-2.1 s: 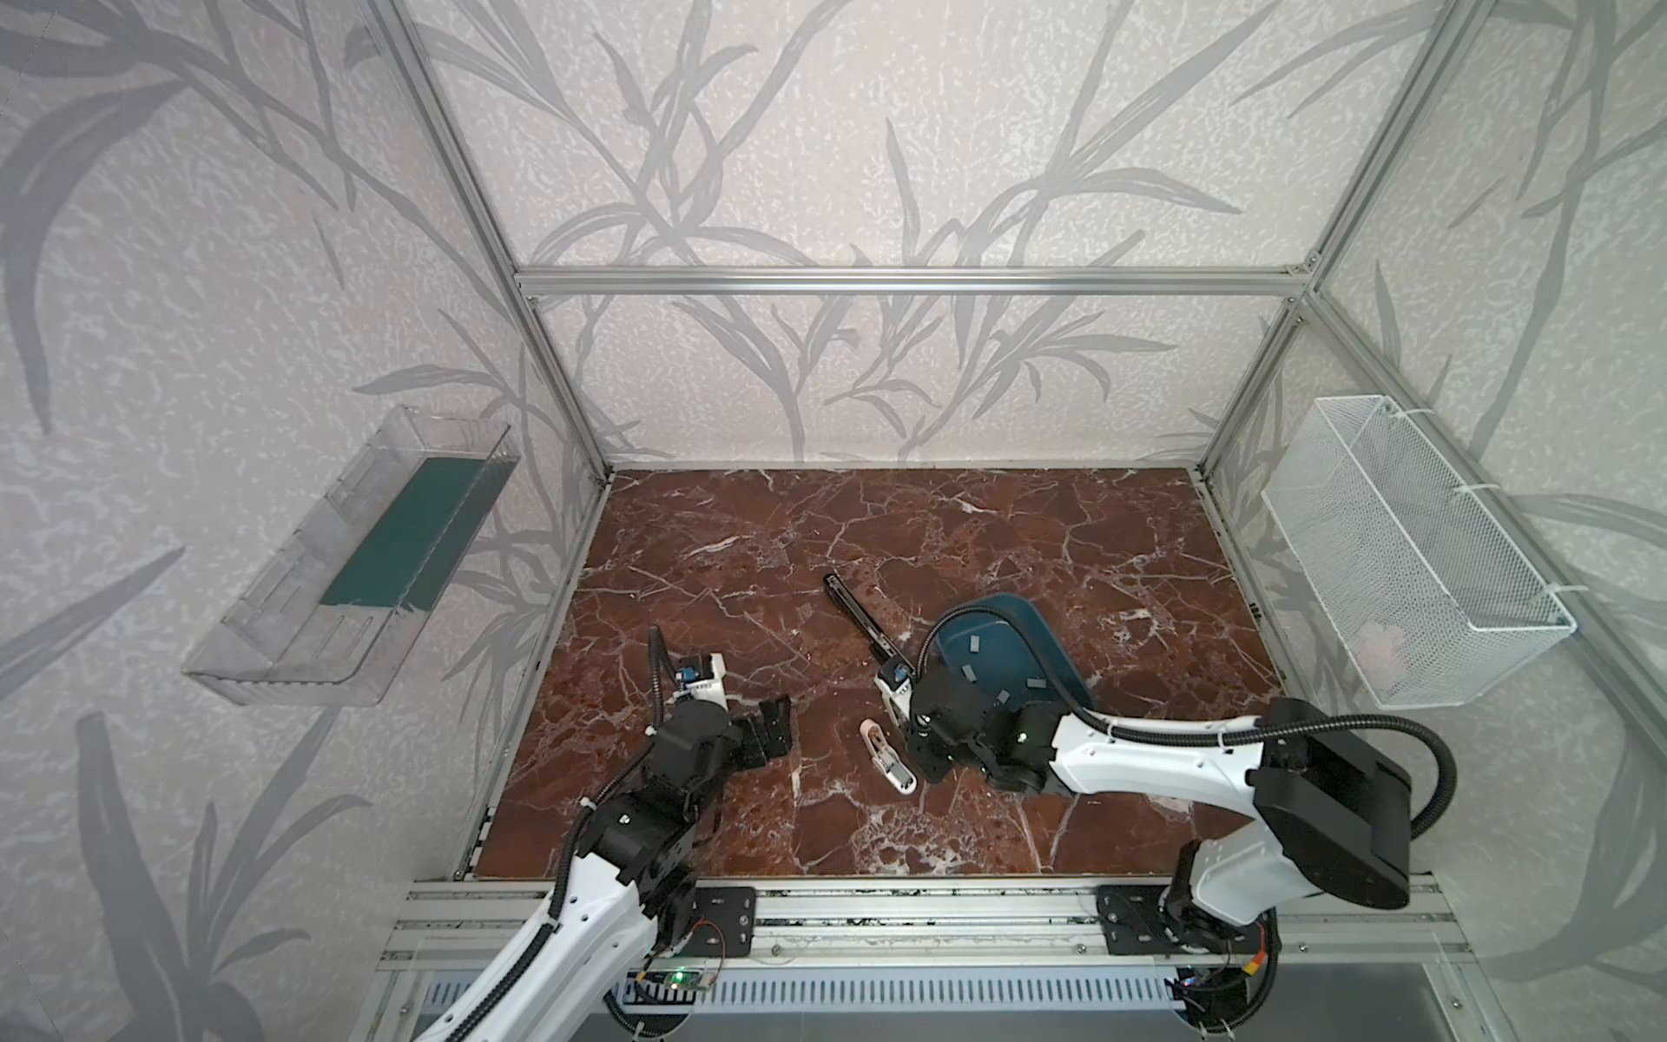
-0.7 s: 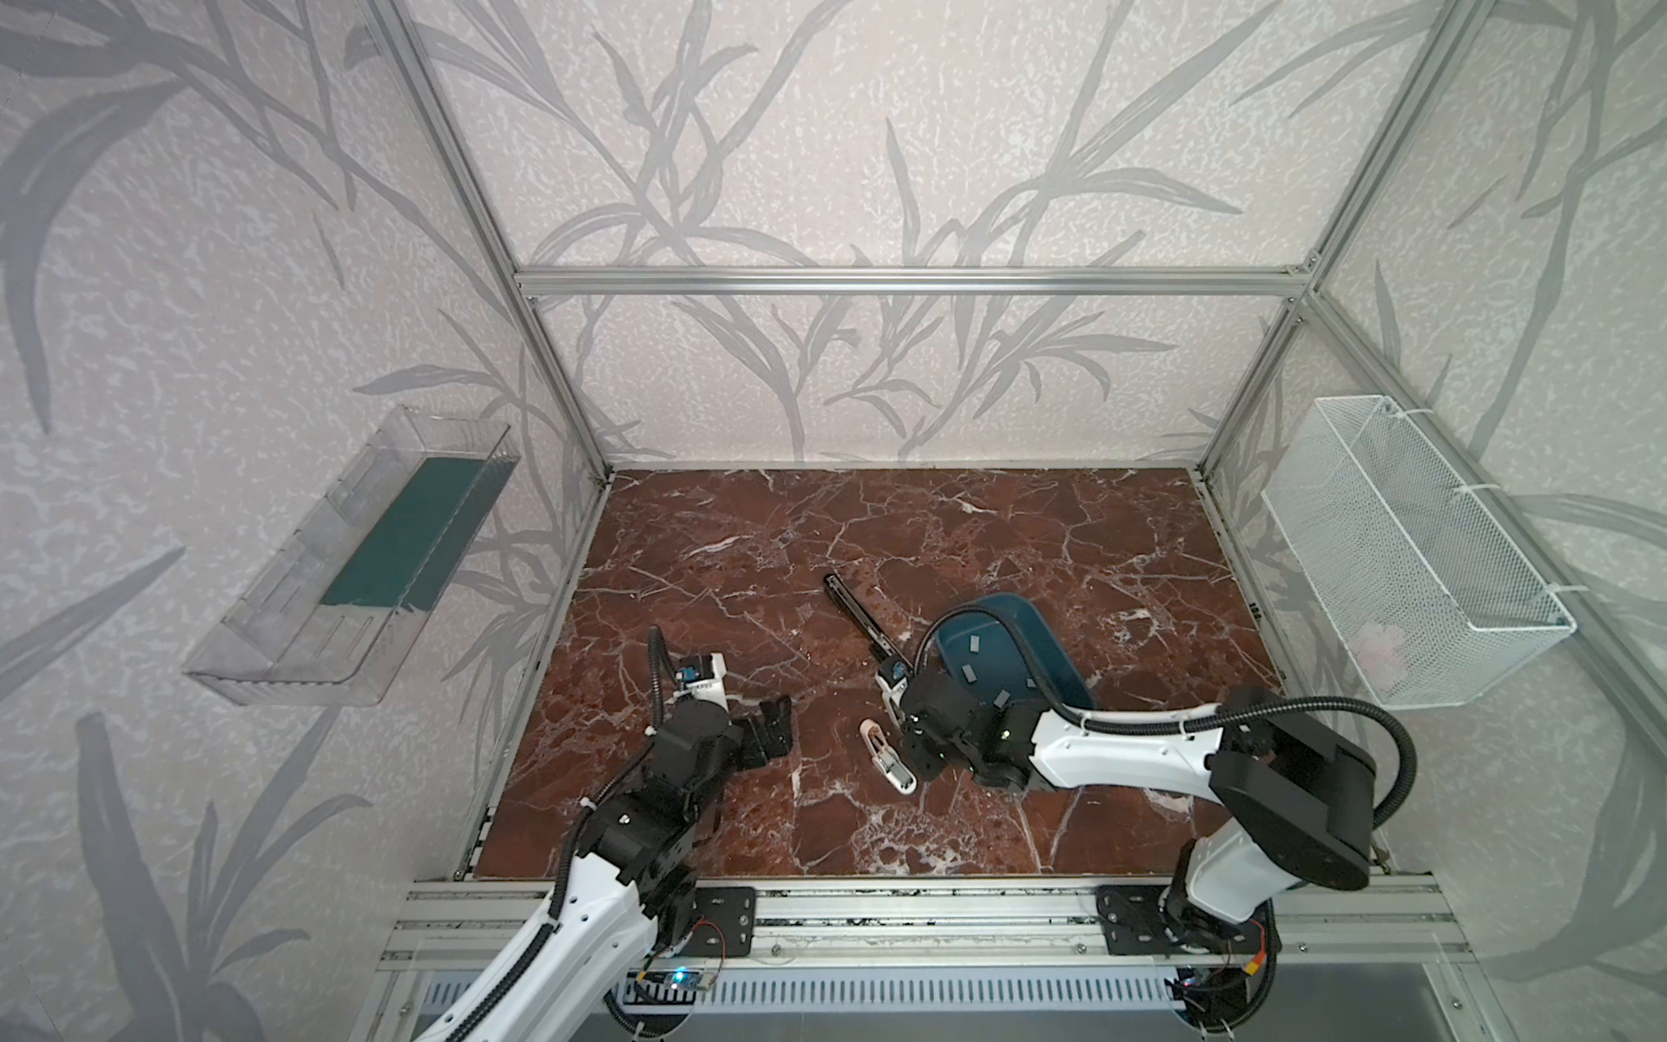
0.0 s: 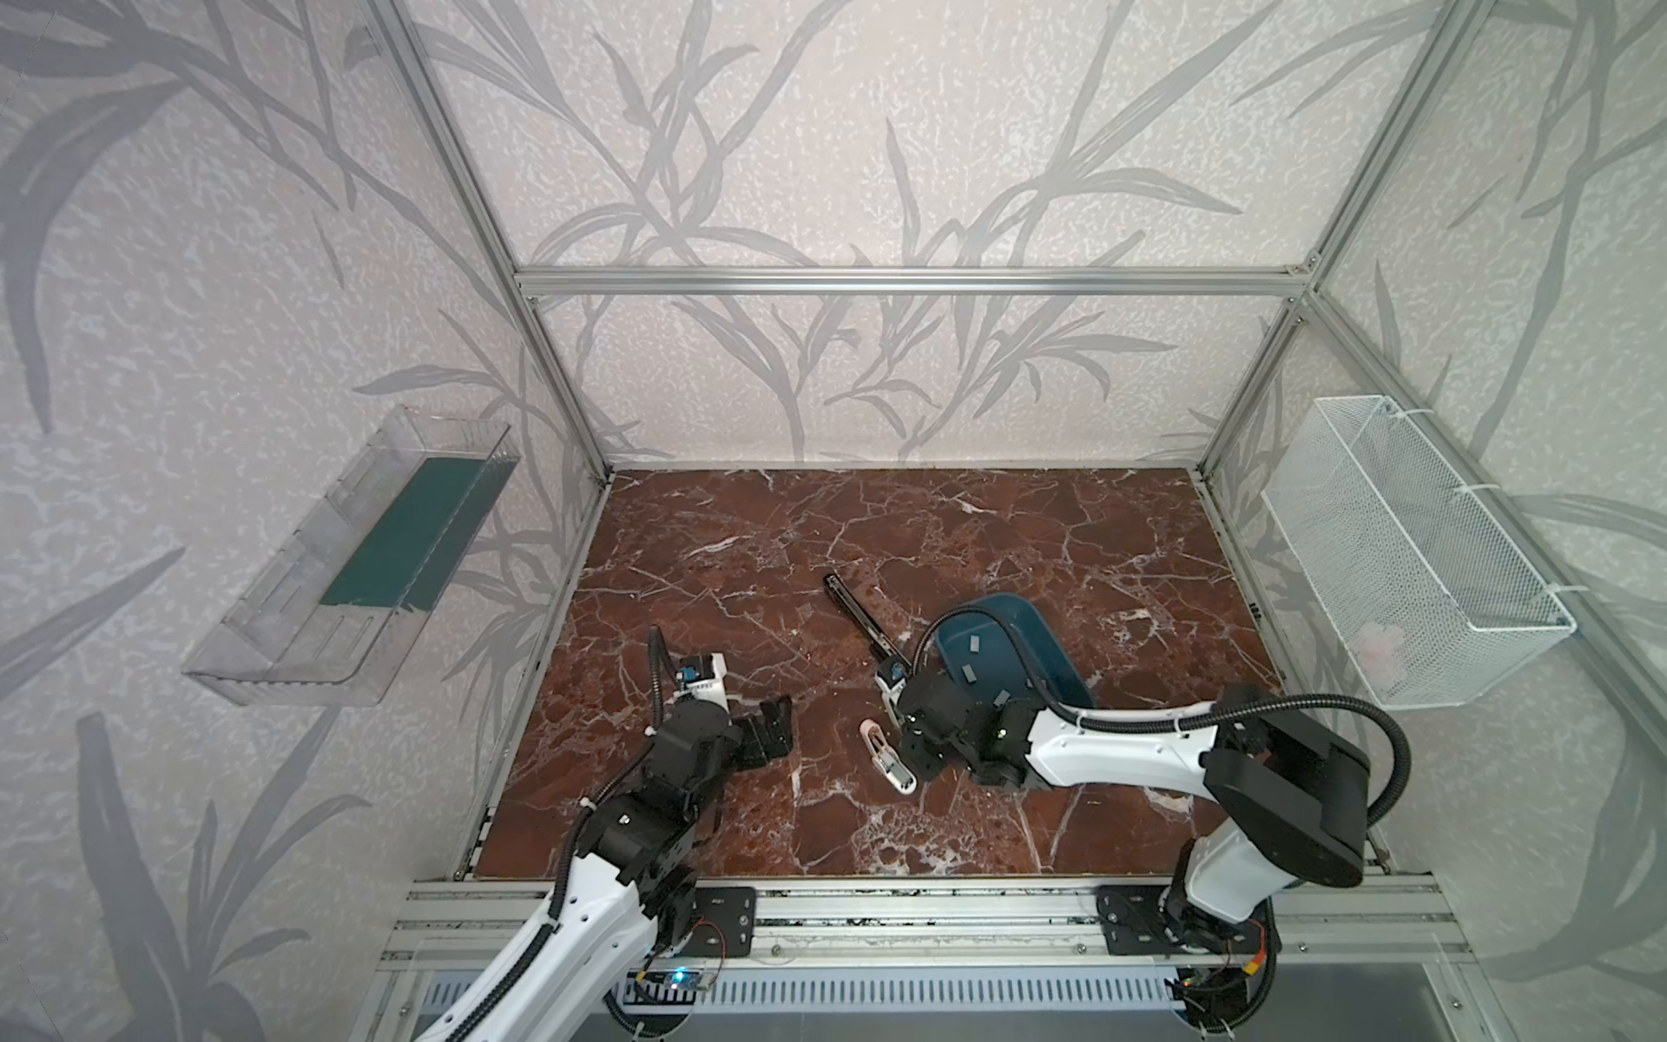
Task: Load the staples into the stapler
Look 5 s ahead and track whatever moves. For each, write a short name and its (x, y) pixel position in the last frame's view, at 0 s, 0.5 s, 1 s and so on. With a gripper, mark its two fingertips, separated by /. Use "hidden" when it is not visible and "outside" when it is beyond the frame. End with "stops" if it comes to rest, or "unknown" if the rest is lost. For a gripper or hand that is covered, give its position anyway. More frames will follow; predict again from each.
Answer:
right gripper: (904, 742)/(922, 768) (906, 748)/(925, 774) (912, 755)/(930, 781) (925, 758)/(943, 784) (990, 696)/(1003, 711) (969, 654)/(982, 664) (951, 642)/(967, 653) stops

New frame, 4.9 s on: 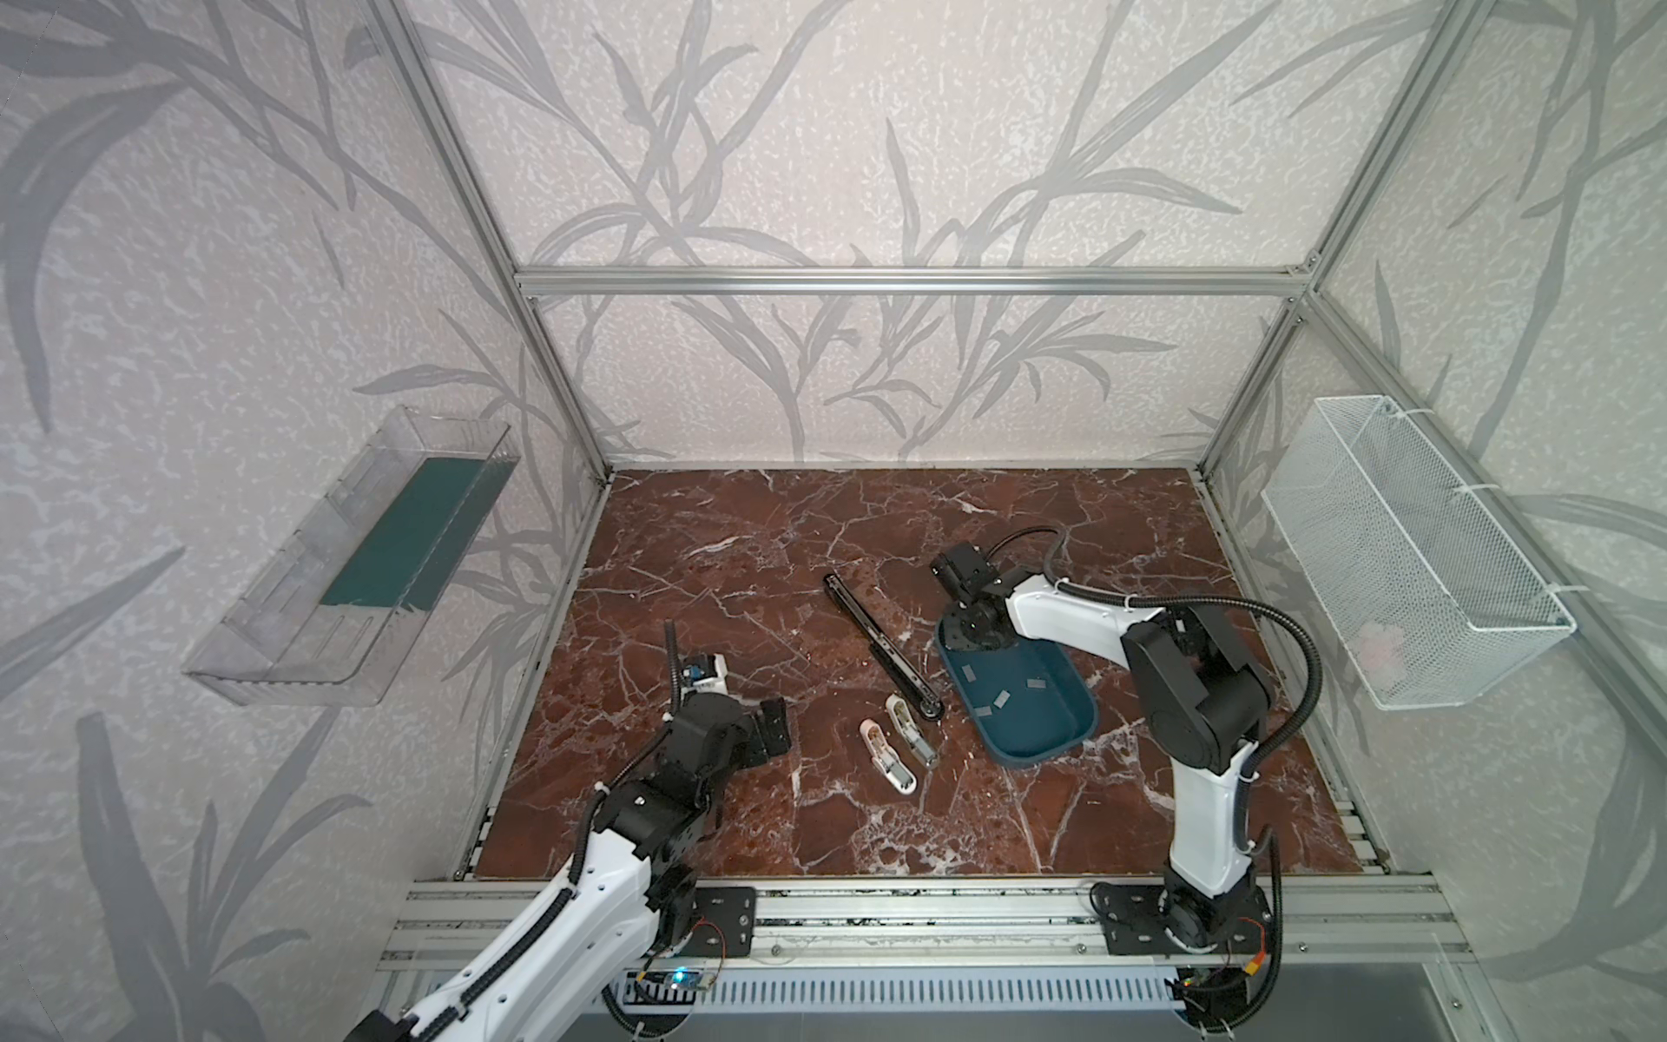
right gripper: (946, 636)/(961, 646) (953, 641)/(969, 651) (979, 646)/(992, 659) (951, 667)/(964, 685) (933, 677)/(946, 696) (923, 682)/(938, 700) (919, 685)/(934, 704) (917, 686)/(933, 707) (915, 690)/(931, 711) stops

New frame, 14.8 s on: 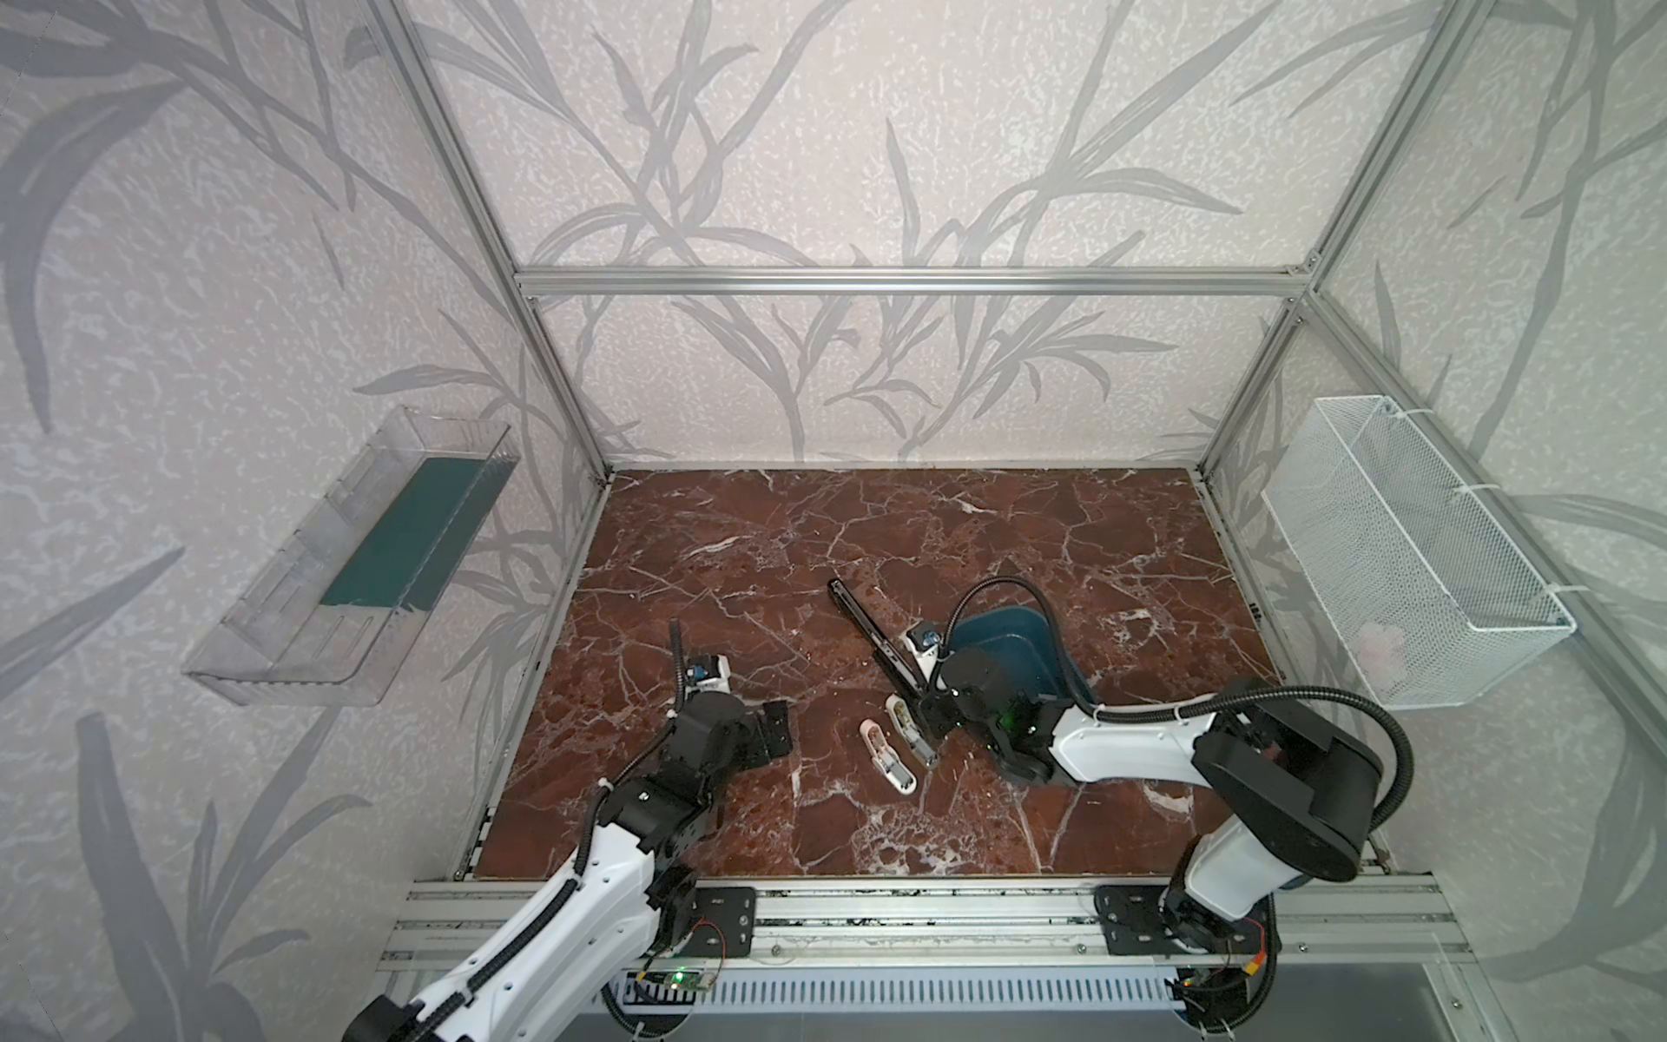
long black stapler: (886, 654) (886, 654) (886, 654) (886, 654) (888, 648) (906, 625) stops
teal tray with staples: (1016, 696) (1021, 693) (1049, 691) (1057, 690) stops
left gripper: (784, 703)/(789, 750) (784, 703)/(789, 750) (791, 675)/(796, 726) (817, 674)/(814, 720) (829, 664)/(824, 711) (833, 662)/(828, 706) (836, 659)/(831, 703) (815, 656)/(816, 702) stops
right gripper: (917, 709)/(933, 732) (920, 703)/(935, 727) (939, 697)/(952, 718) (926, 708)/(941, 731) (914, 699)/(929, 722) (920, 680)/(935, 698) (930, 675)/(946, 693) (904, 676)/(911, 704) (885, 674)/(887, 708) (871, 663)/(870, 696) (850, 652)/(847, 683)

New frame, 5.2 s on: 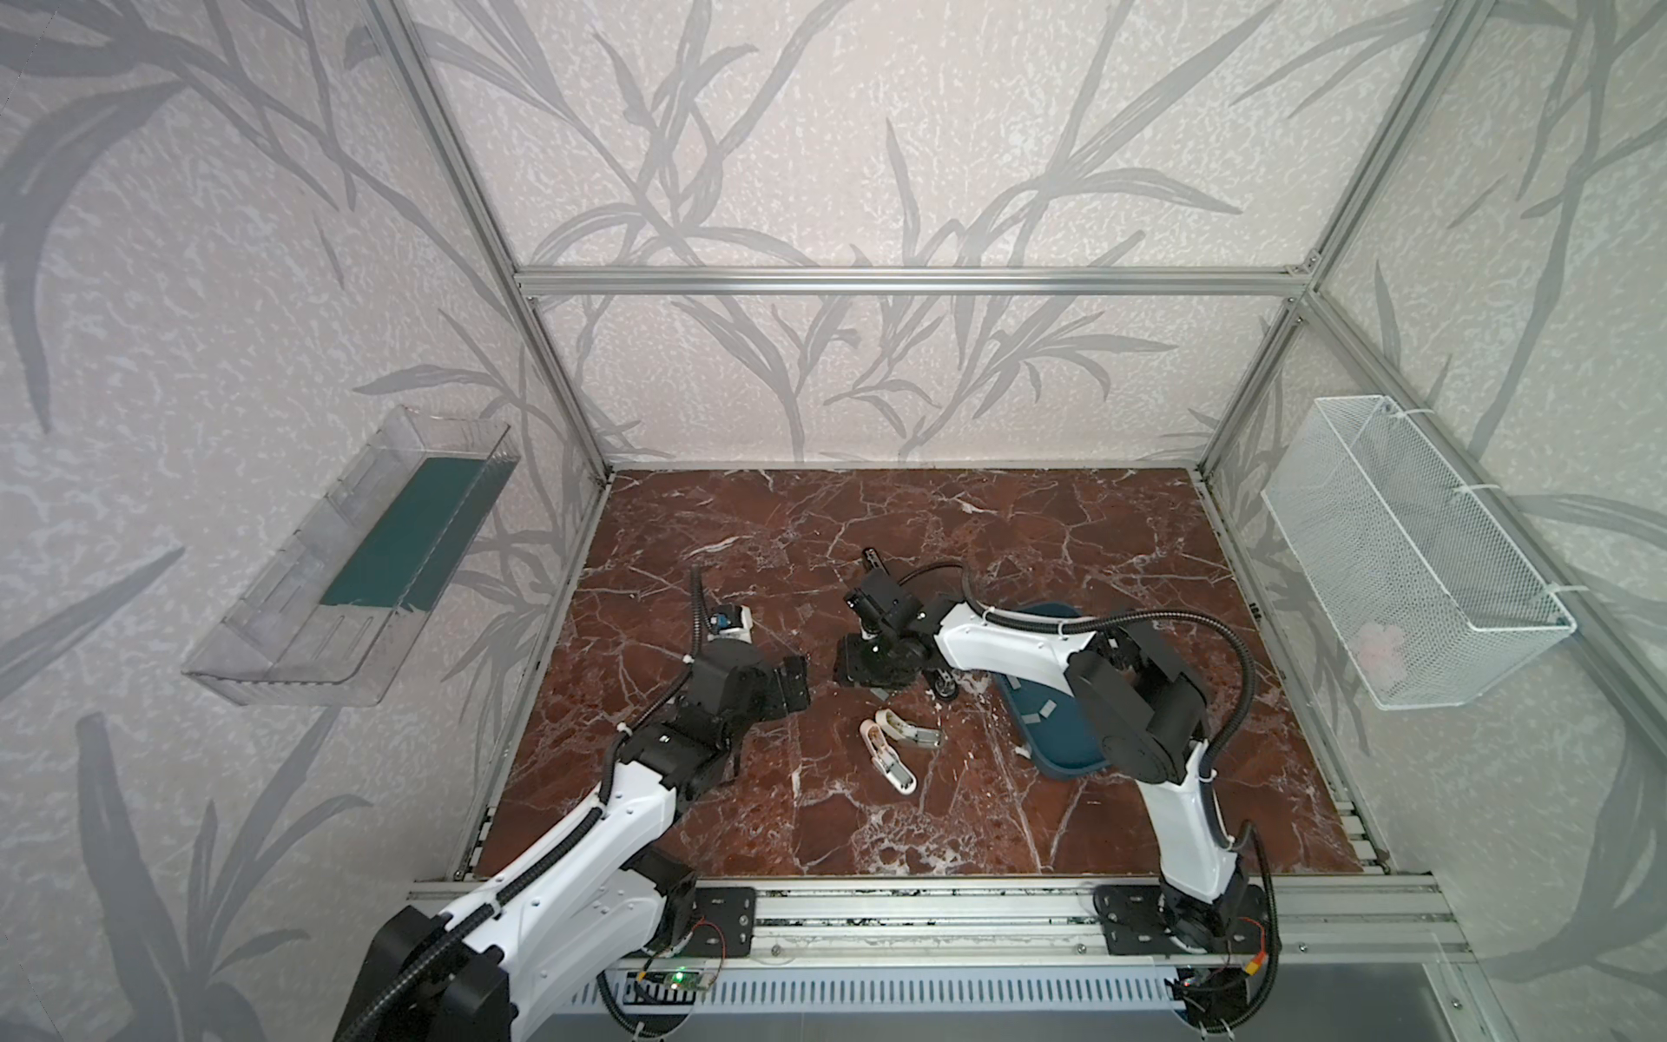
right gripper: (841, 649)/(839, 680) (854, 654)/(865, 685) (852, 673)/(871, 702) (850, 679)/(873, 708) (849, 680)/(873, 709) (847, 683)/(870, 711) (847, 683)/(870, 711) (844, 664)/(865, 690) (927, 656)/(946, 677) stops

